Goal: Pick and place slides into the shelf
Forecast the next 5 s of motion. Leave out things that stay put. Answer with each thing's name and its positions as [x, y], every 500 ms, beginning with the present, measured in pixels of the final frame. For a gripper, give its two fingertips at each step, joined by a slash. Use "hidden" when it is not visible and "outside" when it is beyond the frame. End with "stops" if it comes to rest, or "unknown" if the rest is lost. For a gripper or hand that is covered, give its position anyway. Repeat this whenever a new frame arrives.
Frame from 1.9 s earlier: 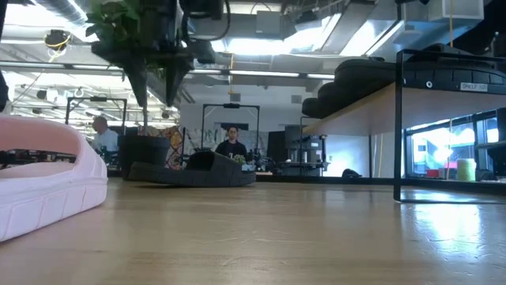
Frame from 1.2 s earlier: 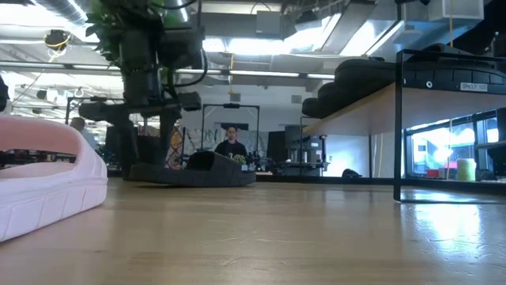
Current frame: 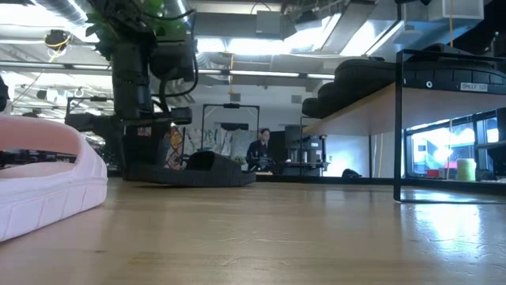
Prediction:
black slide sandal: [193, 171] [194, 171] [196, 171] [202, 171] [210, 172] [228, 138] [243, 84] [259, 30] [282, 19] [312, 36] [329, 66]
robot's left gripper: [126, 174]/[152, 171] [130, 176]/[155, 173] [132, 176]/[157, 172] [141, 175]/[155, 172] [150, 173]/[152, 173] [169, 143]/[169, 143] [185, 103]/[186, 103] [225, 43]/[225, 43] [249, 9]/[249, 9] [275, 40]/[275, 40] [285, 80]/[285, 80]
robot's right gripper: outside/[399, 0] outside/[399, 0] outside/[399, 0] outside outside outside outside outside outside outside/[400, 1] outside/[407, 6]

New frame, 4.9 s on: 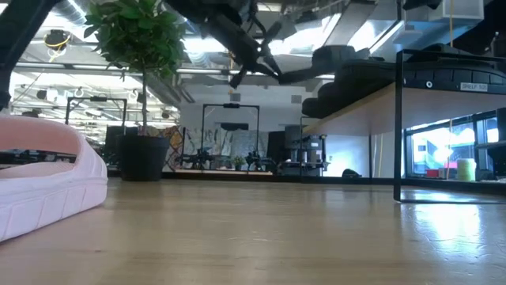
black slide sandal: [328, 66] [332, 68] [334, 84] [333, 88] [334, 93] [336, 98] stops
robot's left gripper: [284, 77]/[284, 77] [289, 78]/[289, 78] [291, 93]/[291, 93] [290, 94]/[290, 94] [294, 106]/[294, 106] [295, 107]/[295, 107] [294, 108]/[296, 106] [295, 107]/[297, 105] [295, 107]/[298, 104] [295, 107]/[298, 104] [298, 103]/[300, 101]

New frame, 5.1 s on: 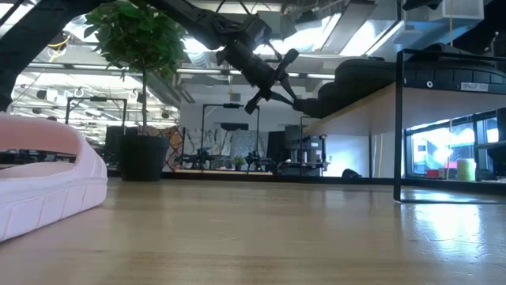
robot's left gripper: [298, 103]/[300, 100] [299, 102]/[301, 100] [298, 104]/[304, 96] [303, 82]/[309, 72] [320, 35]/[326, 23] outside outside outside stops
robot's right gripper: outside/[407, 6] outside/[407, 6] outside/[407, 6] [404, 3]/[402, 21] [384, 68]/[390, 67] [375, 94]/[384, 94] [372, 106]/[381, 106] [377, 109]/[386, 107] [376, 109]/[385, 109] [378, 110]/[386, 109] [382, 104]/[390, 104]

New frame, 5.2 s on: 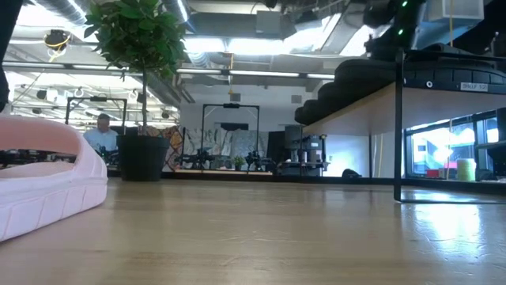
robot's left gripper: outside outside outside outside outside outside [4, 94]/outside [26, 103]/[0, 111] [20, 132]/outside [59, 136]/[41, 148] [63, 143]/[46, 154]
robot's right gripper: [388, 92]/[397, 91] [397, 6]/[395, 27] outside/[393, 13] [395, 19]/[389, 41] outside/[386, 20] outside/[382, 17] stops

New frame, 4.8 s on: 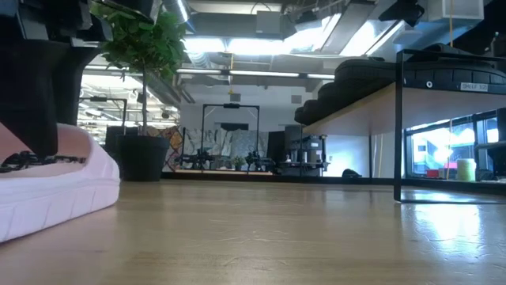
pink slide sandal: [51, 179] [51, 174] [77, 88] [124, 65] [175, 53] [215, 54] [227, 91] [233, 124] [224, 145] [219, 161] [226, 170]
robot's left gripper: [64, 143]/[47, 153] [57, 146]/[53, 148] [115, 110]/[115, 110] [192, 38]/[192, 38] [223, 25]/[222, 25] [238, 71]/[238, 71] [255, 99]/[255, 99] [267, 115]/[267, 115] [254, 139]/[253, 140] [253, 143]/[249, 146] [256, 142]/[247, 147]
robot's right gripper: outside/[381, 17] outside/[381, 17] outside/[381, 17] outside/[381, 17] [385, 1]/[381, 22] [385, 3]/[381, 23] [383, 13]/[382, 29] [377, 9]/[379, 26] stops

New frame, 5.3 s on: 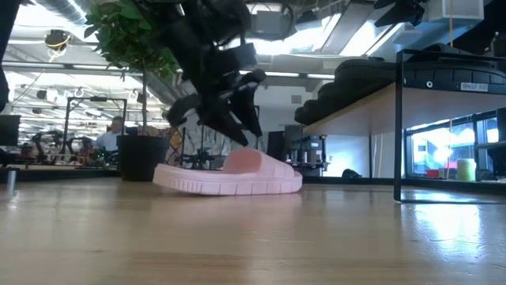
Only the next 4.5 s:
pink slide sandal: [229, 175] [229, 175] [229, 175] [229, 175] [229, 175] [229, 175] [229, 175] [257, 174] [292, 173] [313, 173]
robot's left gripper: [259, 136]/[246, 145] [243, 52]/[247, 39] [174, 62]/[195, 43] [169, 83]/[194, 66] [126, 140]/[155, 133] [144, 151]/[171, 147] [146, 182]/[173, 179] [160, 183]/[176, 181] [213, 174]/[214, 174] [251, 158]/[252, 158]
robot's right gripper: [376, 7]/[377, 24] [377, 8]/[378, 25] [379, 9]/[379, 26] [379, 10]/[379, 26] [379, 10]/[379, 26] [381, 11]/[380, 27] [385, 15]/[384, 30] stops

